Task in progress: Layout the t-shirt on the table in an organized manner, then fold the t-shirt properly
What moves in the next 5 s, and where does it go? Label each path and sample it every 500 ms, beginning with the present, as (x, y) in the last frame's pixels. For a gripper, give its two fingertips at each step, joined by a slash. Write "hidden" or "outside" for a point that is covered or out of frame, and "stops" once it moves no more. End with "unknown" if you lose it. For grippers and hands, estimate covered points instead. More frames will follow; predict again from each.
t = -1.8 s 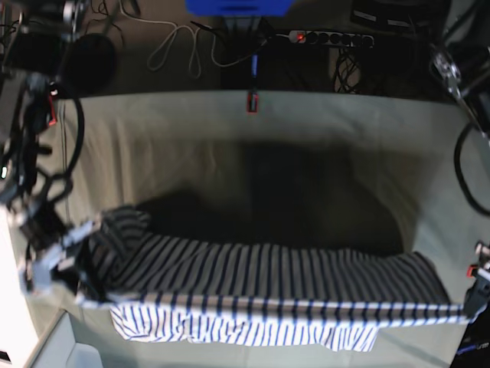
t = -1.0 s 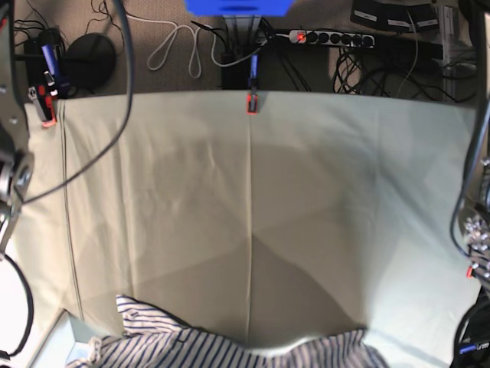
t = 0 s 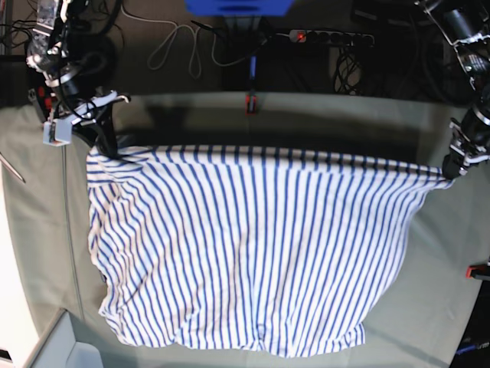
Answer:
blue and white striped t-shirt: (251, 242) (255, 235) (258, 228) (260, 224) (259, 222) (257, 222) (256, 228) (254, 234) (255, 247) (254, 253) (254, 255)
robot's left gripper: (451, 174)/(451, 174) (454, 154)/(454, 155) (474, 156)/(474, 156) (467, 152)/(467, 153) (468, 154)/(468, 155) (465, 141)/(465, 142) (455, 128)/(455, 129) (452, 177)/(451, 178) (448, 252)/(447, 252) (431, 254)/(431, 255) (437, 257)/(437, 257)
robot's right gripper: (112, 155)/(110, 156) (117, 131)/(96, 134) (113, 131)/(93, 131) (128, 144)/(109, 145) (127, 125)/(113, 125) (92, 116)/(90, 116) (73, 116)/(71, 116) (69, 172)/(68, 172) (76, 215)/(74, 215) (89, 246)/(87, 245) (93, 257)/(92, 257)

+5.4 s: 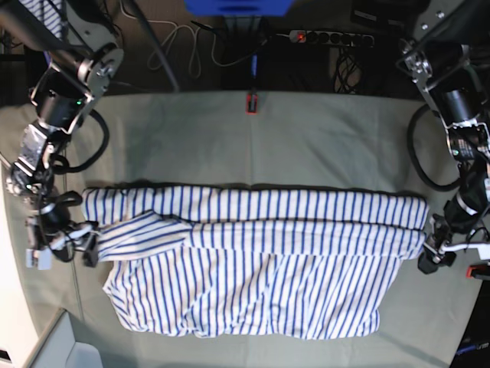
blue and white striped t-shirt: (253, 257) (253, 257) (253, 257) (254, 257) (255, 257) (254, 260) (253, 263) (256, 243) (263, 195) (263, 191) (263, 189)
robot's left gripper: (437, 247)/(425, 268) (435, 200)/(424, 221) (415, 209)/(410, 216) (420, 214)/(419, 215) (419, 213)/(418, 214) (419, 213)/(419, 214) (446, 246)/(445, 247) (440, 197)/(439, 198) (454, 129)/(453, 130) (452, 128)/(452, 129) (460, 121)/(452, 133)
robot's right gripper: (96, 260)/(72, 255) (91, 202)/(65, 200) (99, 191)/(74, 189) (95, 205)/(70, 202) (109, 204)/(84, 201) (107, 199)/(104, 198) (75, 248)/(71, 248) (81, 194)/(78, 194) (84, 136)/(81, 136) (88, 124)/(85, 124) (87, 125)/(69, 127)

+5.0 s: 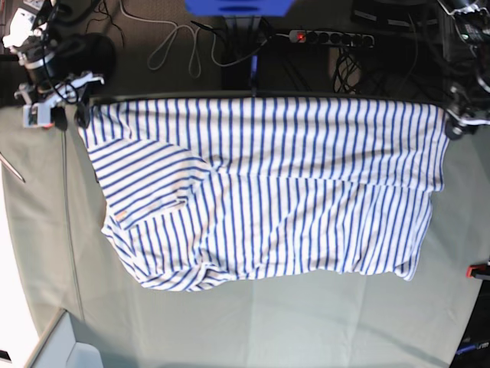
blue and white striped t-shirt: (263, 189) (263, 189) (263, 189) (263, 189) (265, 189) (266, 187) (266, 186) (266, 181) (266, 173) stops
robot's left gripper: (460, 121)/(452, 133) outside (443, 254)/(428, 264) (424, 253)/(409, 262) (429, 242)/(414, 251) (428, 239)/(406, 252) (416, 226)/(415, 227) (418, 216)/(418, 217) (426, 197)/(425, 198) (448, 193)/(432, 205) (428, 221)/(412, 233)
robot's right gripper: (87, 125)/(69, 127) (79, 179)/(60, 180) (119, 249)/(102, 250) (138, 253)/(118, 251) (147, 237)/(142, 238) (135, 223)/(133, 224) (139, 220)/(137, 221) (122, 205)/(120, 205) (129, 182)/(126, 183) (136, 181)/(120, 186) (135, 188)/(117, 193)

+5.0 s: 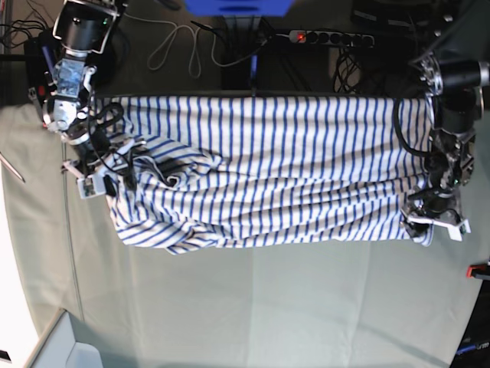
robot's left gripper: (428, 221)/(412, 233) (433, 223)/(415, 235) (424, 231)/(423, 232) (425, 231)/(424, 232) (432, 249)/(431, 249) (429, 239)/(429, 239) (428, 239)/(428, 239) (429, 239)/(428, 239) (429, 239)/(428, 239) (428, 239)/(428, 239) (428, 234)/(428, 235)
robot's right gripper: (135, 188)/(117, 193) (131, 197)/(113, 202) (132, 237)/(114, 241) (141, 227)/(125, 229) (116, 245)/(113, 246) (152, 181)/(134, 188) (159, 209)/(134, 219) (161, 198)/(145, 204) (142, 226)/(140, 227) (142, 275)/(140, 276) (157, 214)/(133, 222)

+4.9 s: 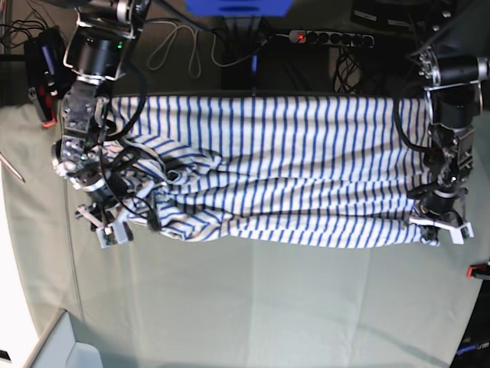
blue and white striped t-shirt: (269, 169) (269, 169) (264, 176) (262, 178) (260, 180) (258, 182) (258, 182) (258, 182) (258, 183) (258, 183) (262, 178)
robot's left gripper: (428, 236)/(427, 236) (428, 233)/(427, 234) (427, 231)/(427, 231) (427, 231)/(427, 231) (428, 231)/(427, 231) (429, 225)/(429, 225) (431, 223)/(430, 223) (433, 223)/(433, 223) (433, 223)/(433, 223) (435, 227)/(434, 227) (441, 257)/(441, 258)
robot's right gripper: (158, 227)/(134, 235) (157, 204)/(136, 211) (134, 262)/(133, 263) (145, 276)/(126, 281) (150, 262)/(123, 268) (128, 251)/(101, 253) (138, 238)/(112, 239) (146, 253)/(120, 252) (132, 257)/(130, 257) (115, 263)/(113, 263) (103, 235)/(101, 235)

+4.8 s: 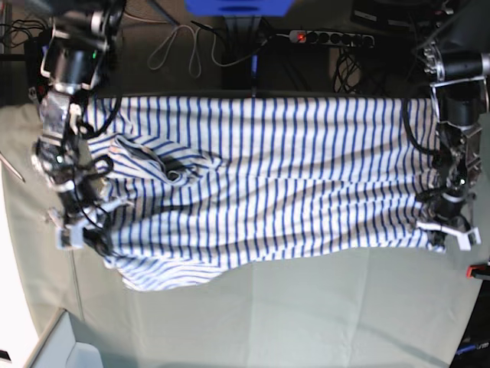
blue and white striped t-shirt: (260, 183) (266, 170) (268, 159) (267, 151) (266, 145) (266, 145) (266, 145) (267, 145) (268, 145) (271, 144) (273, 143)
robot's left gripper: (434, 242)/(433, 242) (448, 242)/(447, 242) (458, 186)/(457, 186) (473, 150)/(473, 150) (458, 121)/(458, 121) (463, 107)/(455, 119) (479, 119)/(469, 140) (485, 125)/(474, 146) (486, 131)/(475, 153) (485, 137)/(475, 159) (469, 139)/(462, 161)
robot's right gripper: (111, 253)/(109, 253) (102, 207)/(101, 207) (94, 174)/(92, 174) (92, 147)/(91, 147) (90, 131)/(88, 131) (94, 124)/(80, 125) (119, 157)/(100, 162) (134, 200)/(111, 206) (126, 193)/(124, 194) (111, 174)/(109, 174) (109, 152)/(108, 152)

